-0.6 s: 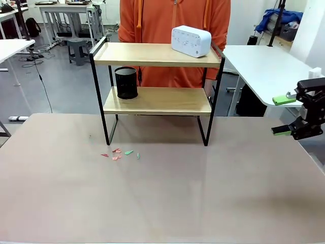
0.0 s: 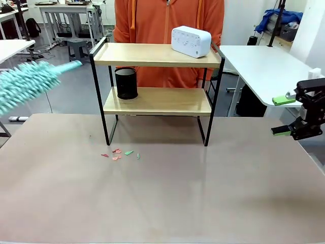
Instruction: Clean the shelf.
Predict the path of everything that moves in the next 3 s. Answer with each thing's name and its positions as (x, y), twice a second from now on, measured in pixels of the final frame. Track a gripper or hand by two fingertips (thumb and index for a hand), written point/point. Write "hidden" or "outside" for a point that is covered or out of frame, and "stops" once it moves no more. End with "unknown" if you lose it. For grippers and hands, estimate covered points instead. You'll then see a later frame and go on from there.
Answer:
turquoise microfiber duster: (19, 87) (23, 93) (27, 97) (31, 93) (58, 74) (113, 30) (134, 24)
hand on the left: outside outside (67, 79)/(70, 84) (70, 77)/(74, 82) (90, 73)/(93, 78) (126, 68)/(132, 74) (140, 66)/(146, 73)
robot's left gripper: outside/(1, 99) (17, 103)/(18, 108) (15, 102)/(16, 107) (7, 93)/(14, 116) (9, 94)/(14, 116) (24, 87)/(36, 113) (76, 103)/(84, 128)
robot's right gripper: (270, 132)/(271, 102) (270, 132)/(271, 102) (270, 132)/(271, 102) (270, 132)/(271, 102) (270, 132)/(271, 102) (269, 132)/(270, 103) (243, 130)/(248, 96)

